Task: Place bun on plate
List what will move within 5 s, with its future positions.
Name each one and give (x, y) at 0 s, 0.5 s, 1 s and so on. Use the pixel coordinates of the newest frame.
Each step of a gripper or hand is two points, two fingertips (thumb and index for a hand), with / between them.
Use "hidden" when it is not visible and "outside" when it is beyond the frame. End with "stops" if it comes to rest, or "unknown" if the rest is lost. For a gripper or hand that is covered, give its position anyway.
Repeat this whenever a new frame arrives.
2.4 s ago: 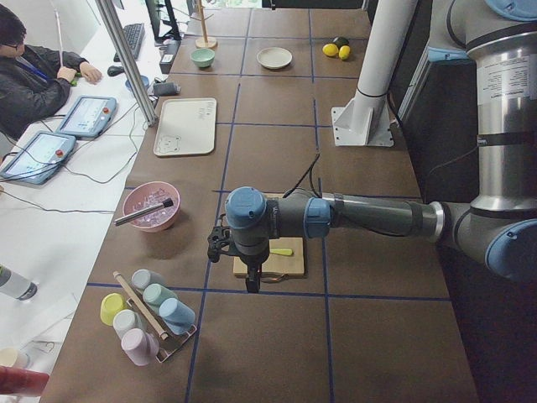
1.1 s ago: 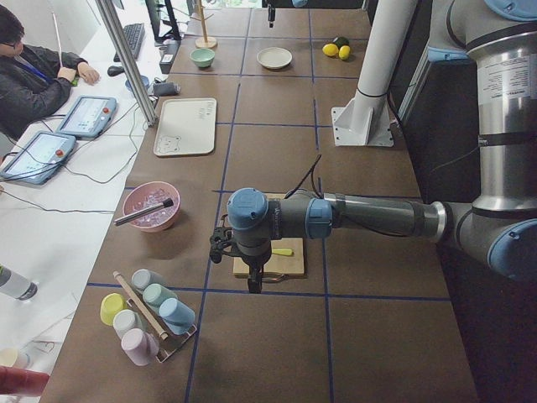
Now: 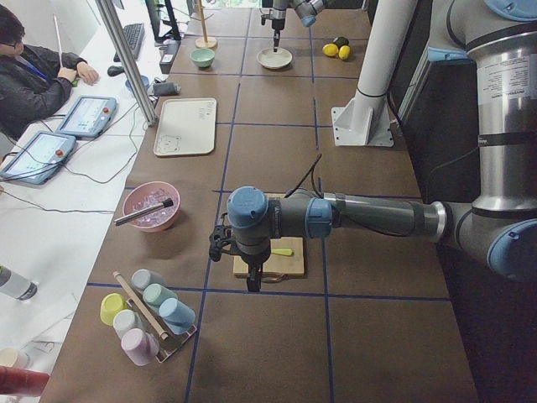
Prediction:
cream round plate: (274, 58) (268, 62) (261, 67) (259, 87) (259, 105) (261, 113) (263, 120) stops
robot's left gripper: (257, 287)/(261, 257) (257, 287)/(261, 257) (257, 287)/(261, 257) (257, 287)/(261, 257) (257, 287)/(261, 257) (257, 287)/(261, 257) (257, 286)/(261, 256) (256, 285)/(260, 255) (255, 285)/(260, 255) (253, 282)/(258, 252) (227, 260)/(237, 233)
robot's right gripper: (276, 54)/(276, 51) (273, 55)/(273, 55) (263, 59)/(263, 59) (259, 76)/(259, 76) (263, 104)/(263, 104) (267, 113)/(268, 112) (258, 93)/(262, 86) (247, 58)/(249, 49) (249, 25)/(249, 17) (265, 11)/(263, 3) (270, 9)/(268, 2)

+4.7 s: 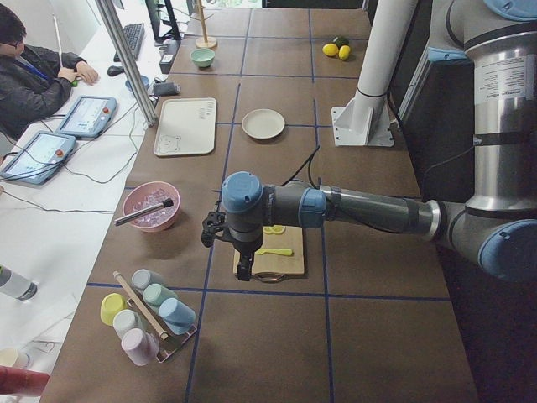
small white bun: hidden hidden (258, 201) (258, 201) (258, 201) (258, 201) (254, 179) (250, 158) (257, 142) (267, 127) (268, 125)
robot's left gripper: (246, 276)/(253, 247) (219, 251)/(231, 225) (230, 227)/(240, 205) (246, 210)/(250, 191) (258, 211)/(262, 193) (260, 209)/(264, 195) (260, 199)/(261, 196) (253, 167)/(254, 165) (264, 133)/(264, 130) (271, 128)/(271, 125) (270, 129)/(268, 116)

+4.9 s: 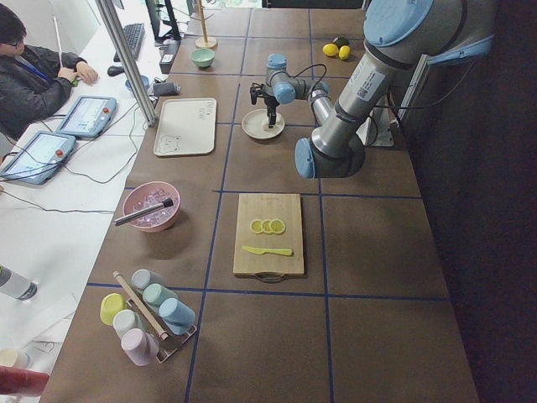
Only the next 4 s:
hand on the right: (81, 78)/(90, 84) (78, 75)/(83, 80) (77, 74)/(81, 78) (77, 74)/(83, 79) (77, 74)/(83, 79) (74, 71)/(81, 76) stops
robot's left gripper: (271, 129)/(270, 119) (263, 136)/(265, 122) (245, 169)/(255, 152) (232, 218)/(243, 197) (240, 262)/(246, 235) (242, 290)/(247, 259) (243, 296)/(248, 265) stops

